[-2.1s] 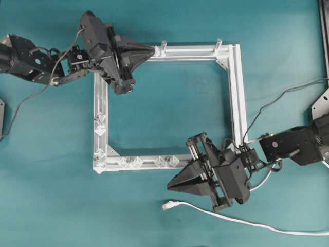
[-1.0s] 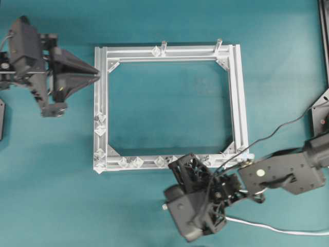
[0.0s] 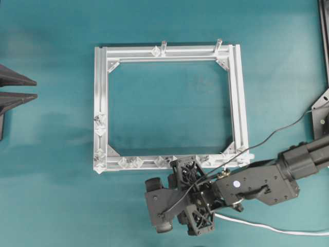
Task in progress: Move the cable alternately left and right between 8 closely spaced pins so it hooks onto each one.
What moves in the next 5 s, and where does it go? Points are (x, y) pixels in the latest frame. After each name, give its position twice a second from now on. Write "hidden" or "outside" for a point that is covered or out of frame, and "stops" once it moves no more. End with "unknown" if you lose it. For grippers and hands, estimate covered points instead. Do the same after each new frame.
white cable: (257, 210) (258, 209) (258, 209) (263, 208) (269, 206) (272, 203) (272, 201) (271, 199) (271, 198) (270, 196) (269, 188)
robot's right gripper: (172, 200) (167, 203) (169, 209) (177, 205) (206, 188) (219, 182) (222, 166) (222, 155) (221, 149) (220, 146) (216, 112)

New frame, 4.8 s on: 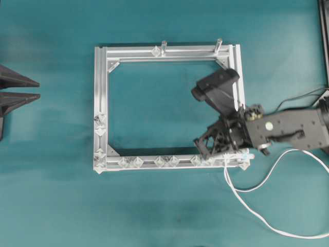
white cable: (270, 191) (268, 182) (264, 181) (263, 185) (262, 187) (261, 187) (261, 186) (260, 186) (258, 183) (256, 181) (253, 180)
robot's right gripper: (217, 127) (205, 96) (175, 106) (180, 137) (181, 151) (182, 155) (182, 155) (182, 158) (187, 187) (174, 209) (148, 195)

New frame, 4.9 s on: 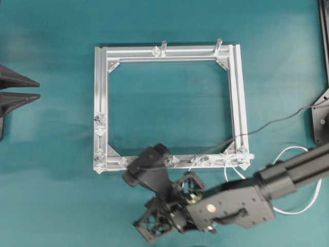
white cable: (253, 180) (253, 181) (253, 182) (253, 182) (249, 177) (245, 173) (241, 169) (241, 171) (241, 172) stops
robot's right gripper: (154, 201) (144, 175) (148, 164) (147, 162) (145, 153) (143, 122) (128, 104) (108, 108) (110, 139) (110, 151) (108, 160)

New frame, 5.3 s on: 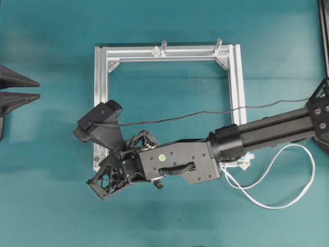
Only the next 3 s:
white cable: (238, 173) (237, 173) (227, 172) (222, 170) (219, 169) (218, 168) (217, 167)
robot's right gripper: (108, 162) (107, 165) (93, 194) (72, 189) (65, 158) (66, 144) (66, 139)

